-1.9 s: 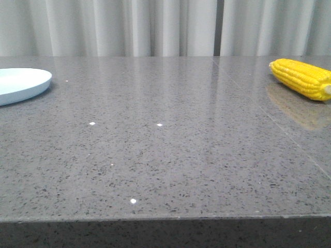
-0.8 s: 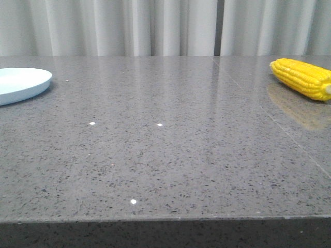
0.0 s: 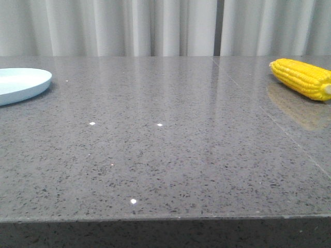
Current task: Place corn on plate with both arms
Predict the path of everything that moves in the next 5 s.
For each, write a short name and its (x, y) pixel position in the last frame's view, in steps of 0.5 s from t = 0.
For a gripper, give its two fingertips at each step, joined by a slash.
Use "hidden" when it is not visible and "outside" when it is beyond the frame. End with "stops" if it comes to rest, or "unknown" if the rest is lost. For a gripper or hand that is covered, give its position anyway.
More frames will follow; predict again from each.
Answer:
light blue plate: (0, 87) (0, 87) (0, 87) (0, 87) (0, 87) (0, 87) (6, 88) (66, 65) (143, 75) (160, 89) (160, 95)
robot's left gripper: outside outside outside outside outside outside outside (9, 38)/(10, 37) (105, 54)/(106, 54) (107, 77)/(111, 76) (63, 36)/(86, 36)

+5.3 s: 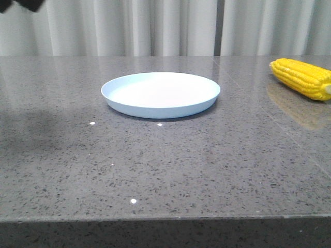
yellow corn cob: (303, 79) (303, 79) (303, 79) (303, 79) (304, 78) (305, 77) (253, 20) (200, 43) (168, 77) (166, 84) (164, 84)
robot's right gripper: outside outside outside outside (299, 57)/outside (290, 84)/(313, 84) (246, 17)/(270, 18) (156, 35)/(180, 42) (146, 73)/(180, 81) (169, 3)/(207, 12) outside

